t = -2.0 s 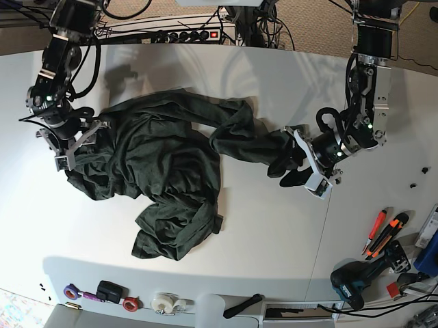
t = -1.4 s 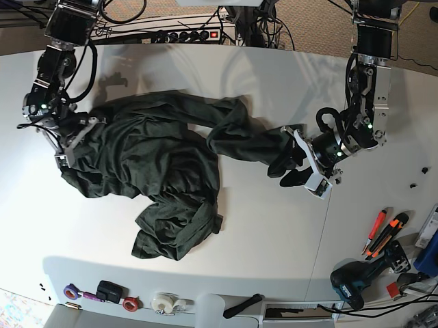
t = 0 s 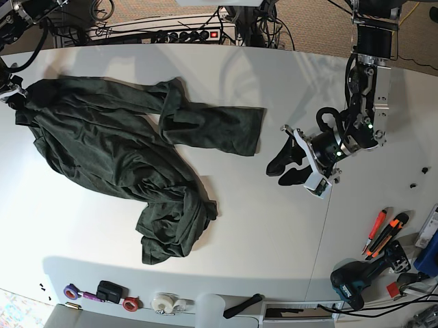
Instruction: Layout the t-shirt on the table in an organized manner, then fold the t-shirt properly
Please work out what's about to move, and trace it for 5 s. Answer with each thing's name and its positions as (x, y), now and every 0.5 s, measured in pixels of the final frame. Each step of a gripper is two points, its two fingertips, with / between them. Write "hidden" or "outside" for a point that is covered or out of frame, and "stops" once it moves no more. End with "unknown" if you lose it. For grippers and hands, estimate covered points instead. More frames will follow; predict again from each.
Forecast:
robot's left gripper: (282, 186)/(270, 177) (242, 191)/(230, 181) (218, 210)/(204, 202) (214, 210)/(200, 203) (198, 207)/(185, 199) (189, 183)/(177, 173) (176, 186)/(164, 176) (166, 165)/(165, 164) (166, 161)/(165, 159) (166, 158)/(165, 157) (165, 157)/(164, 156)
robot's right gripper: (26, 103)/(25, 102) (36, 108)/(33, 107) (32, 112)/(29, 111) (10, 147)/outside (103, 160)/(88, 161) (133, 184)/(117, 188) (149, 176)/(140, 178) (139, 186)/(131, 187) (149, 197)/(147, 197) (168, 232)/(167, 233) (177, 223)/(163, 223)

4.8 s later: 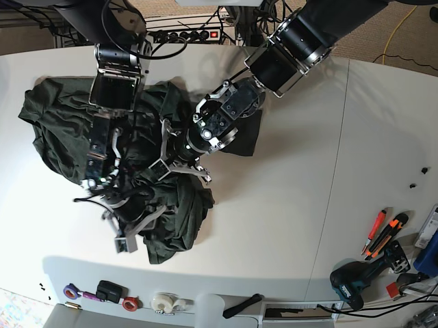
dark green long-sleeved t-shirt: (140, 148) (140, 148) (140, 148) (140, 148) (140, 148) (139, 149) (135, 150) (132, 146) stops
robot's left gripper: (165, 157)/(164, 156) (165, 157)/(164, 155) (165, 157)/(164, 156) (165, 157)/(164, 156) (165, 157)/(163, 155) (165, 157)/(164, 155) (173, 156)/(172, 155) stops
robot's right gripper: (163, 234)/(158, 234) (189, 228)/(176, 226) (180, 222)/(179, 222) (148, 240)/(147, 240) (186, 212)/(176, 212) (162, 241)/(160, 241) (120, 269)/(119, 269) (39, 256)/(39, 255) outside (35, 261)/(28, 258) (47, 249)/(40, 246)

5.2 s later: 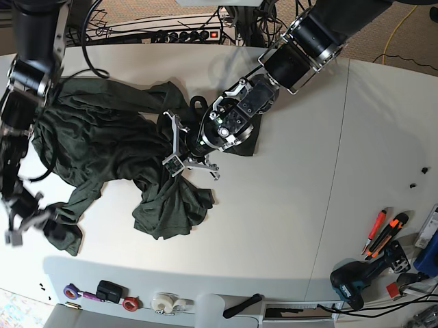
robot's left gripper: (174, 153)/(173, 152) (174, 153)/(172, 151) (174, 153)/(172, 151) (175, 160)/(171, 153) (174, 200)/(165, 188) (176, 216)/(167, 205) (170, 201)/(162, 190) (167, 211)/(157, 202) (167, 195)/(158, 186) (163, 201)/(163, 200) (181, 230)/(180, 230)
robot's right gripper: (67, 235)/(61, 234) (85, 166)/(79, 165) (97, 165)/(90, 164) stops

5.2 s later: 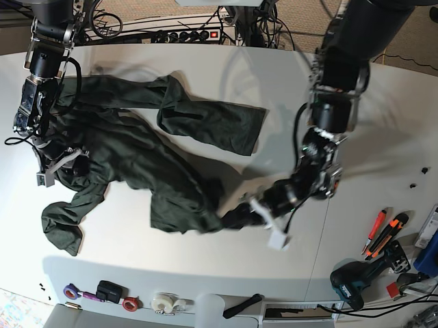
robot's left gripper: (222, 230)/(221, 230) (250, 190)/(250, 190) (232, 214)/(223, 208) (210, 208)/(200, 199) (212, 219)/(201, 209) (215, 230)/(203, 221) (223, 234)/(210, 226) (220, 214)/(208, 205) (213, 231)/(212, 230) (228, 253)/(227, 252) (245, 213)/(245, 213)
robot's right gripper: (88, 166)/(81, 165) (77, 166)/(70, 164) stops

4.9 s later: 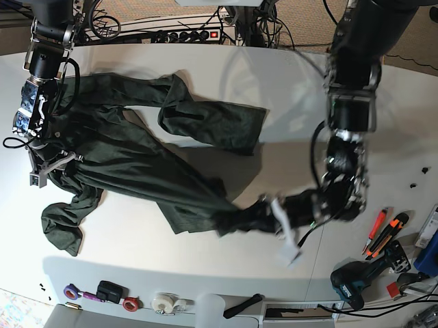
dark green long-sleeved t-shirt: (138, 148) (150, 144) (160, 143) (163, 143) (163, 143) (163, 143) (163, 143) (163, 143) (166, 142) (168, 139) (172, 137)
robot's left gripper: (232, 228)/(232, 228) (261, 165)/(260, 164) (319, 176)/(306, 172) (320, 180)/(305, 175) (290, 180)/(276, 175) (277, 176)/(265, 170) (272, 136)/(272, 135) (272, 129)/(271, 128) (288, 115)/(287, 115) (308, 97)/(307, 97) (346, 81)/(346, 81)
robot's right gripper: (76, 166)/(68, 164) (76, 166)/(68, 164) (76, 166)/(68, 164) (52, 183)/(45, 180) (51, 168)/(44, 167) (96, 107)/(91, 106) (99, 93)/(92, 92) (96, 95)/(89, 94) (94, 95)/(88, 94) (92, 95)/(85, 94) (90, 96)/(84, 95)

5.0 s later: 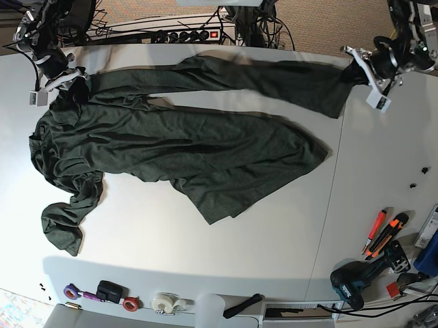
robot's left gripper: (346, 81)/(346, 81) (349, 81)/(348, 81) (342, 79)/(342, 79) (350, 98)/(347, 96) (364, 144)/(355, 140) (310, 156)/(301, 150) (279, 179)/(269, 171) (259, 169)/(250, 162) (259, 170)/(250, 163) (258, 168)/(249, 161) (258, 166)/(249, 159)
robot's right gripper: (90, 96)/(84, 95) (89, 97)/(82, 96) (89, 98)/(82, 96) (75, 111)/(65, 110) (57, 126)/(46, 124) (45, 134)/(33, 130) (54, 127)/(45, 123) (80, 144)/(73, 144) (66, 125)/(61, 124) (42, 111)/(36, 110) (69, 140)/(63, 140)

